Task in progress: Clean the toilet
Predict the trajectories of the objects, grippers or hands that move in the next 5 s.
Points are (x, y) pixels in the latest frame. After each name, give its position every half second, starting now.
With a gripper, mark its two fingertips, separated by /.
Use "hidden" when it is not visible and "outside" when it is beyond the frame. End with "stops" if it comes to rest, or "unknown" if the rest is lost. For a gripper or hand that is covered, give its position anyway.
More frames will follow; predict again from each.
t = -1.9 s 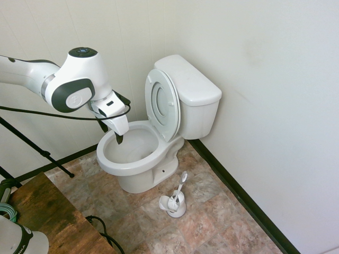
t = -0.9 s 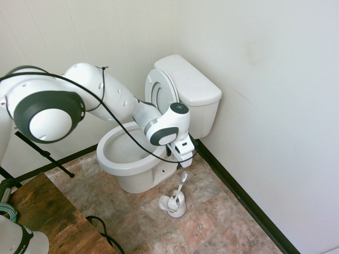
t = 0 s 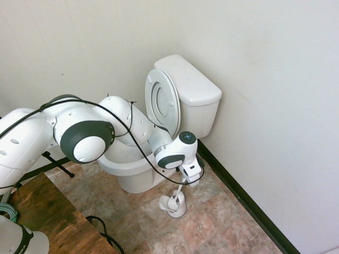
white toilet brush: (177, 194) (177, 194) (177, 194) (177, 194) (176, 195) (175, 198) (170, 194) (158, 180) (147, 166) (114, 127) (121, 128)
robot gripper: (187, 185)/(178, 171) (187, 185)/(178, 171) (188, 186)/(179, 173) (188, 184)/(182, 176) (185, 186)/(182, 183) (180, 194)/(177, 191) (172, 192)/(169, 189) (157, 175)/(154, 172) (142, 158)/(140, 156) (101, 114)/(103, 111) (111, 115)/(112, 113)

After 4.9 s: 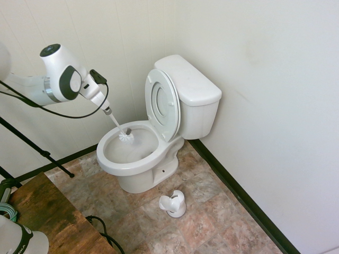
white toilet brush: (119, 128) (132, 131) (139, 132) (134, 134) (123, 142) (143, 146) (142, 137) (138, 131) (133, 119) (139, 126) (150, 151)
robot gripper: (109, 114)/(110, 112) (122, 119)/(124, 117) (129, 121)/(131, 119) (122, 123)/(123, 121) (111, 133)/(112, 131) (135, 137)/(136, 135) (135, 125)/(137, 123) (131, 118)/(132, 116) (123, 105)/(125, 103) (128, 112)/(130, 110) (142, 137)/(143, 135)

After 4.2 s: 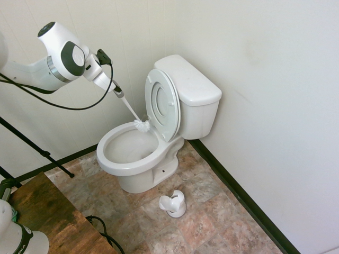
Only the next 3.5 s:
white toilet brush: (132, 112) (143, 136) (155, 161) (165, 184) (166, 188) (167, 190) (168, 191) (171, 192)
robot gripper: (120, 97)/(122, 95) (134, 122)/(136, 120) (147, 147)/(149, 145) (160, 171)/(161, 168) (163, 175)/(165, 173) (167, 177)/(166, 174) (169, 178)/(167, 175) (172, 179)/(169, 176)

